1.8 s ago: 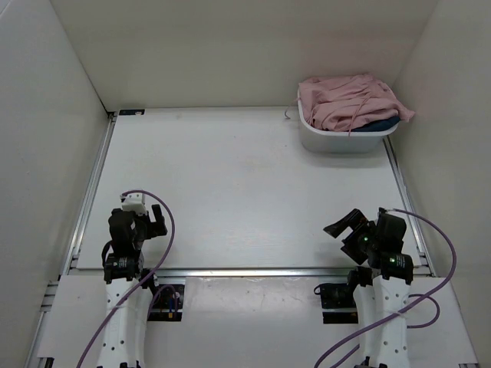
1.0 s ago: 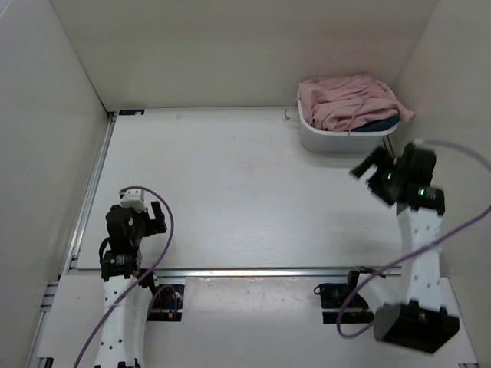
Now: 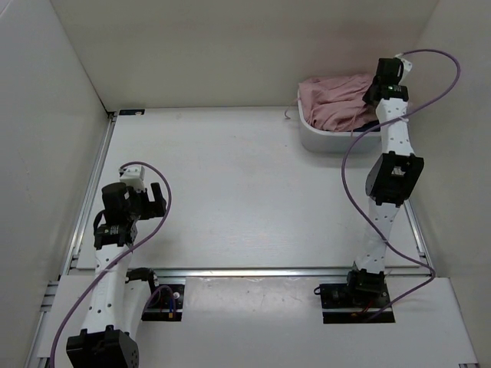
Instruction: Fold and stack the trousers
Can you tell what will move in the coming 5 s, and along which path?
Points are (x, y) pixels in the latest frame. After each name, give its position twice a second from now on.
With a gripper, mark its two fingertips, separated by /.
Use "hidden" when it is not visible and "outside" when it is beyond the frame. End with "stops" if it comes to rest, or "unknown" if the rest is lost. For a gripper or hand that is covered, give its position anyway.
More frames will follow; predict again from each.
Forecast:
pink trousers: (348, 101) (268, 58) (259, 162) (257, 186) (238, 177) (195, 118) (188, 169) (199, 229) (200, 229) (241, 187) (272, 157)
robot's left gripper: (141, 202)/(165, 201) (120, 185)/(147, 181) (91, 159)/(123, 152) (137, 181)/(162, 179) (155, 216)/(177, 214) (126, 197)/(150, 191) (103, 171)/(128, 164) (96, 190)/(121, 180) (102, 204)/(127, 194) (122, 186)/(147, 181) (202, 194)/(223, 203)
robot's right gripper: (372, 100)/(372, 100) (251, 29)/(251, 29) (251, 97)/(273, 98) (273, 168)/(300, 166) (274, 193)/(277, 192) (188, 74)/(188, 74) (218, 100)/(227, 98) (239, 164)/(263, 156) (201, 217)/(211, 210) (262, 146)/(263, 146) (285, 183)/(310, 183)

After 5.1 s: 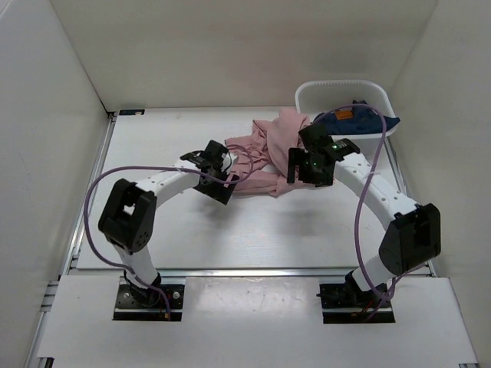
pink trousers: (272, 156) (271, 157) (251, 157) (234, 167) (240, 168) (239, 173) (238, 174) (238, 177) (240, 187) (240, 194) (242, 195)
robot's left gripper: (206, 193)/(225, 202) (229, 184)/(239, 189) (175, 168)/(175, 168) (103, 174)/(103, 174) (100, 183)/(100, 183) (88, 208)/(110, 196) (88, 221)/(109, 207) (117, 211)/(117, 211) (74, 187)/(74, 187) (102, 202)/(119, 193) (102, 220)/(121, 208)
robot's right gripper: (290, 183)/(314, 185) (281, 173)/(304, 175) (289, 148)/(289, 148) (340, 167)/(340, 167) (353, 146)/(355, 147) (340, 203)/(363, 221) (332, 188)/(343, 208) (339, 194)/(339, 194) (371, 163)/(371, 163) (355, 183)/(363, 188) (356, 198)/(373, 210)

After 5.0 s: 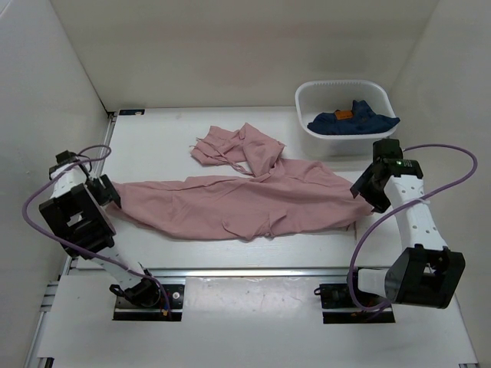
pink trousers: (242, 195) (242, 195) (242, 184) (240, 202) (239, 207) (238, 208) (235, 210) (229, 214) (224, 217) (222, 219) (220, 221)
robot's left gripper: (100, 218)/(119, 206) (114, 216)/(128, 207) (101, 215)/(101, 215) (98, 256)/(102, 253) (85, 242)/(102, 230) (155, 145)/(176, 142) (208, 148)/(226, 152) (180, 168)/(180, 168) (132, 191)/(155, 187) (145, 177)/(165, 172) (165, 178)/(165, 178)
robot's right gripper: (357, 197)/(373, 209) (356, 210)/(371, 223) (364, 193)/(364, 193) (350, 233)/(367, 256) (359, 222)/(367, 234) (371, 227)/(379, 251) (363, 176)/(378, 197) (346, 212)/(346, 212) (350, 208)/(365, 222) (319, 164)/(337, 177) (306, 193)/(324, 206)

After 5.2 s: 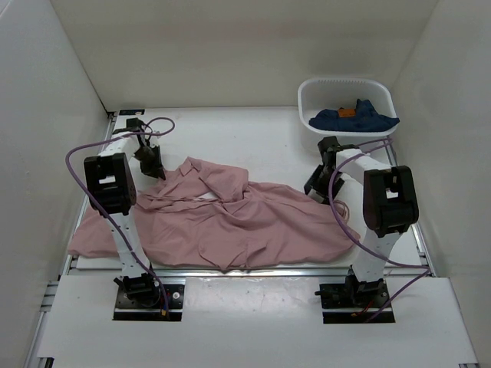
pink trousers: (219, 222) (216, 213) (225, 201) (217, 215) (215, 215) (214, 213) (209, 205) (211, 211) (208, 208) stops
robot's left gripper: (164, 179)/(164, 179) (131, 152)/(131, 152) (121, 171)/(121, 171) (102, 185)/(124, 177) (129, 193)/(150, 185) (144, 200)/(144, 200) (116, 142)/(116, 142) (109, 184)/(131, 176) (116, 177)/(137, 171) (119, 160)/(139, 154) (135, 160)/(143, 158)
robot's right gripper: (308, 198)/(319, 205) (324, 176)/(324, 176) (348, 188)/(348, 188) (348, 195)/(364, 209) (336, 193)/(352, 209) (338, 208)/(338, 208) (352, 182)/(352, 182) (350, 190)/(350, 190) (349, 191)/(349, 191) (349, 192)/(349, 192) (351, 185)/(351, 185)

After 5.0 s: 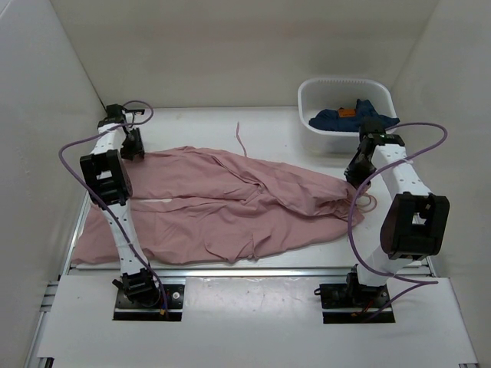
pink trousers: (208, 208) (209, 205) (222, 222) (226, 228) (226, 228) (225, 228) (215, 206) (223, 227) (223, 227) (225, 226) (237, 221)
robot's left gripper: (135, 160)/(143, 158) (124, 149)/(124, 149) (107, 232)/(107, 232) (85, 226)/(105, 213) (108, 240)/(126, 227) (122, 236)/(122, 236) (84, 185)/(84, 185) (95, 260)/(107, 251) (74, 245)/(95, 230) (93, 266)/(113, 252) (108, 227)/(130, 219)
robot's right gripper: (351, 185)/(351, 185) (357, 180)/(357, 180) (359, 220)/(359, 220) (359, 220)/(359, 220) (358, 213)/(358, 213) (359, 208)/(359, 208) (358, 175)/(358, 175) (352, 212)/(360, 217) (348, 198)/(373, 212) (337, 206)/(346, 214) (376, 198)/(377, 198)

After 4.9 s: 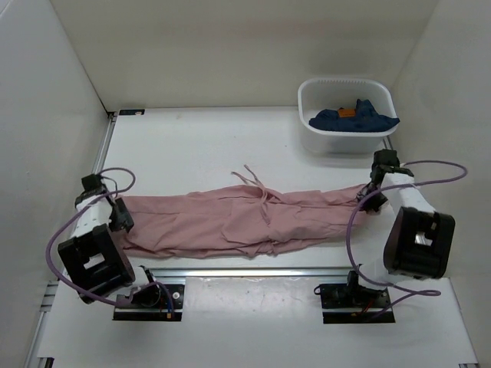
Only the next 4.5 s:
pink trousers: (238, 222) (234, 218) (217, 217) (217, 218) (217, 219) (217, 219) (219, 219) (252, 209) (232, 206) (206, 199)
robot's left gripper: (104, 241)/(126, 231) (138, 224)/(159, 223) (147, 223)/(156, 223) (140, 222)/(154, 221) (131, 207)/(151, 206) (124, 219)/(144, 217) (123, 227)/(144, 224) (129, 209)/(151, 205) (173, 212)/(184, 213) (178, 212)/(178, 212)
robot's right gripper: (363, 208)/(363, 208) (311, 180)/(312, 180) (231, 212)/(237, 211) (189, 231)/(213, 214) (234, 210)/(234, 210) (244, 182)/(271, 181) (283, 217)/(303, 227) (325, 201)/(325, 201) (226, 197)/(226, 197) (193, 176)/(193, 176)

